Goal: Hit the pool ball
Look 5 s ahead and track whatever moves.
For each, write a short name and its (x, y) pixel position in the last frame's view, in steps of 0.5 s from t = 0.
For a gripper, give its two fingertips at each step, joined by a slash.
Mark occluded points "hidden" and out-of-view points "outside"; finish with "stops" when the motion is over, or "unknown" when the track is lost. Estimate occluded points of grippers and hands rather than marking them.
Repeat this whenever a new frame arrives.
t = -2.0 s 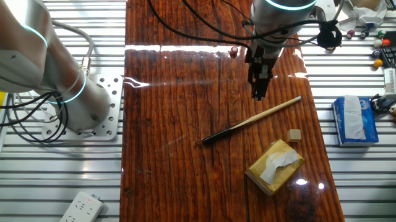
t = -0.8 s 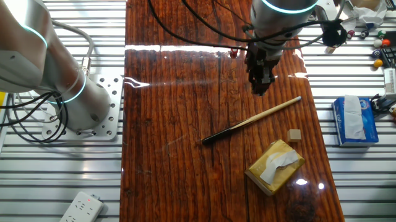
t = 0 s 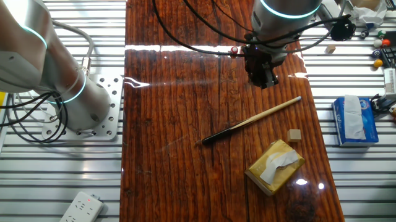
gripper: (252, 82)/(252, 83) (252, 83)/(252, 83) (251, 88)/(251, 88) (243, 104)/(243, 104) (242, 109)/(242, 109) (241, 110)/(241, 110) (241, 110)/(241, 110) (241, 110)/(241, 110) (241, 110)/(241, 110) (241, 110)/(241, 110) (241, 116)/(241, 116)

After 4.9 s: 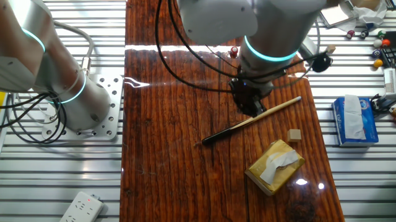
gripper: (241, 113)/(241, 113) (241, 125)/(241, 125) (236, 125)/(241, 133) (235, 126)/(241, 134) (235, 126)/(241, 134) (235, 126)/(241, 134) (235, 126)/(241, 134) (234, 125)/(242, 135) (236, 128)/(240, 133) (235, 126)/(241, 134) (234, 125)/(242, 135)

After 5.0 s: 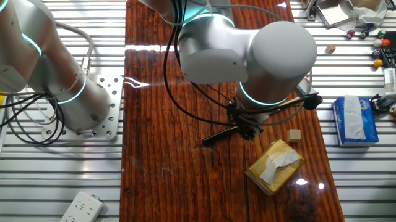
gripper: (234, 125)/(242, 135) (233, 125)/(241, 135) (229, 126)/(237, 136) (229, 129)/(237, 139) (231, 132)/(234, 136) (231, 132)/(234, 136) (232, 129)/(236, 133) (236, 131)/(240, 135) (241, 133)/(245, 136) (245, 133)/(250, 136) (248, 134)/(253, 136)

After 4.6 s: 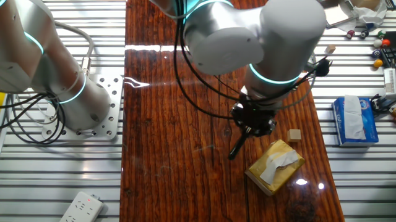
wooden pool cue with black handle: (257, 115) (257, 116) (258, 116) (260, 115) (262, 115) (263, 114) (262, 111) (260, 106) (258, 101) (253, 98) (254, 93)
red pool ball: hidden hidden hidden hidden hidden hidden hidden hidden (234, 52) (233, 50) (231, 44)
gripper: (245, 133)/(249, 136) (247, 134)/(252, 136) (253, 134)/(259, 135) (258, 134)/(264, 135) (264, 134)/(270, 133) (266, 133)/(272, 132) (266, 130)/(272, 129) (264, 125)/(269, 124) (262, 119)/(267, 118) (258, 117)/(263, 116) (257, 110)/(262, 109)

